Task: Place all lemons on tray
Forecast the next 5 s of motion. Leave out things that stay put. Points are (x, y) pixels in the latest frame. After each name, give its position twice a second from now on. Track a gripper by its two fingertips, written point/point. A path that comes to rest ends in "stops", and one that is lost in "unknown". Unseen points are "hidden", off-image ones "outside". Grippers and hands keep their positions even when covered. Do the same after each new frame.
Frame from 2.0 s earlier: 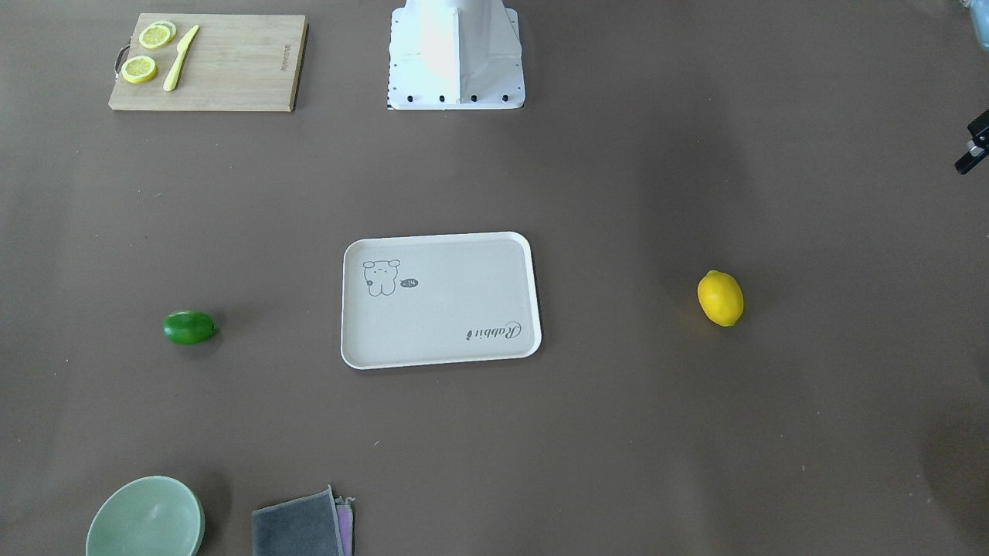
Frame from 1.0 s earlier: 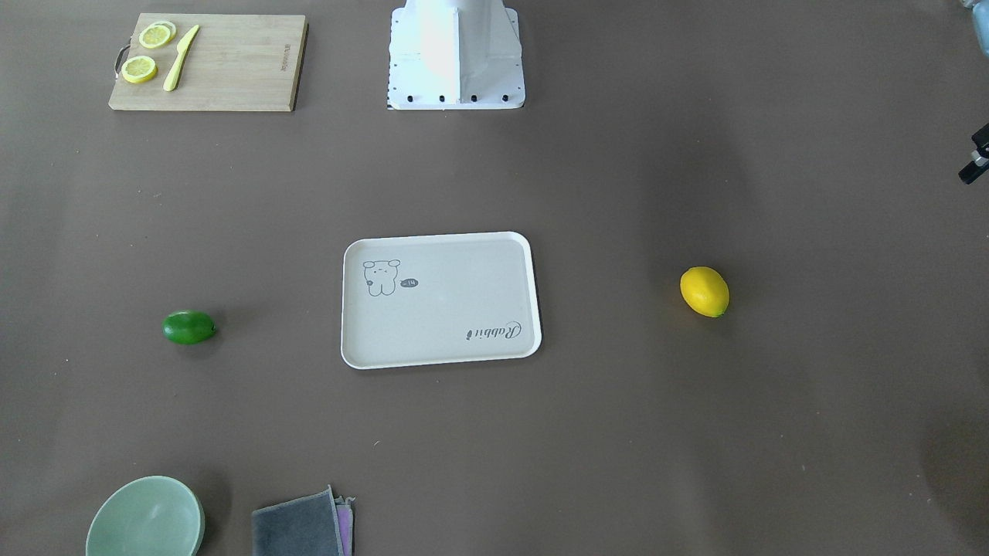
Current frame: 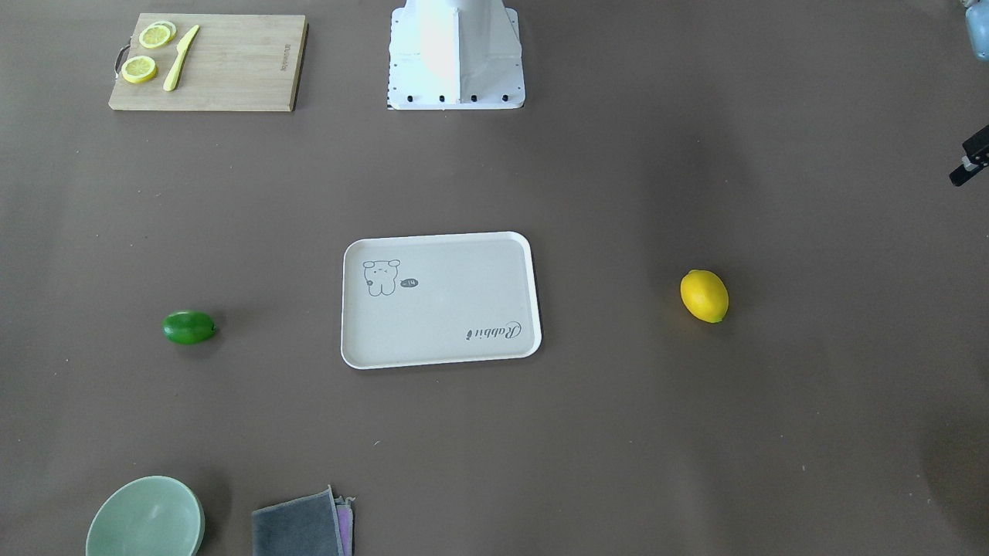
yellow lemon: (705, 297) (705, 297) (705, 297) (705, 297) (705, 297) (705, 297) (705, 297) (706, 297) (708, 300) (677, 303) (621, 304)
robot's left gripper: outside/(955, 183) outside/(971, 180) outside/(982, 178) (972, 189)/(917, 176) (858, 226)/(804, 218) (755, 258)/(704, 262) (731, 278)/(681, 286) (733, 291)/(685, 300) (720, 292)/(677, 300) (684, 296)/(648, 302) (614, 292)/(578, 301)
robot's right gripper: outside outside outside outside (35, 282)/outside (94, 293)/(30, 303) (133, 295)/(72, 302) (145, 295)/(85, 299) (156, 301)/(98, 302) (168, 313)/(114, 307) (162, 327)/(119, 302)

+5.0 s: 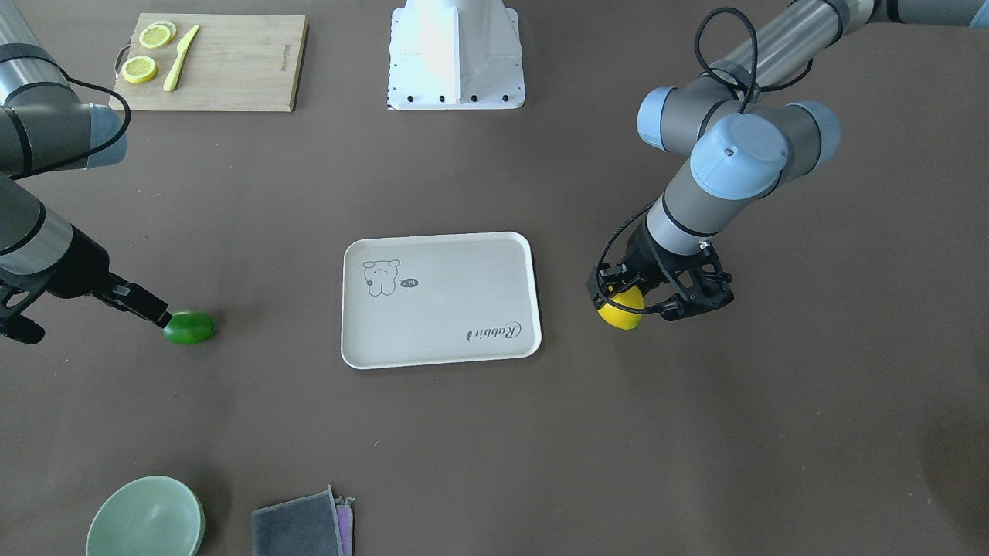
yellow lemon: (621, 304) (559, 294) (514, 286) (514, 283) (513, 280) (511, 279) (506, 280) stops
green lime: (189, 327) (192, 327) (197, 328) (204, 332) (212, 335) (239, 333) (292, 324) (345, 314) (369, 322) (372, 338) (376, 327)
robot's left gripper: (614, 292)/(578, 301) (552, 284)/(513, 291) (528, 281)/(488, 286) (530, 281)/(491, 286) (537, 282)/(498, 288) (522, 268)/(484, 273) (523, 271)/(484, 275) (535, 270)/(481, 273) (544, 270)/(490, 274) (629, 278)/(574, 276) (753, 272)/(696, 262)
robot's right gripper: (162, 327)/(119, 302) (173, 334)/(143, 299) (195, 334)/(167, 301) (199, 341)/(181, 319) (201, 346)/(184, 324) (262, 339)/(242, 319) (343, 312)/(319, 296) (377, 315)/(352, 300) (374, 323)/(332, 297) (208, 323)/(161, 305) (5, 301)/outside

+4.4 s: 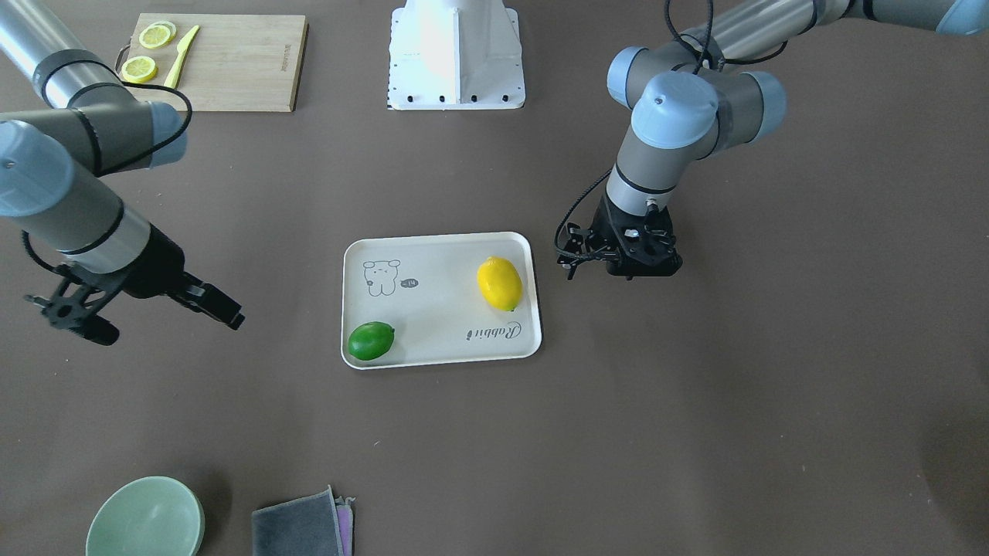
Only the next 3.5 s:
green lime: (371, 340) (376, 328) (380, 317) (381, 314) (381, 316) stops
robot's left gripper: (612, 275)/(558, 275) (735, 276)/(678, 267) (872, 252)/(811, 236) (927, 237)/(867, 223) (955, 224)/(897, 212) (958, 223)/(900, 211) (980, 220)/(922, 210) outside/(951, 206)
robot's right gripper: (242, 323)/(196, 303) (26, 306)/outside outside outside outside stops

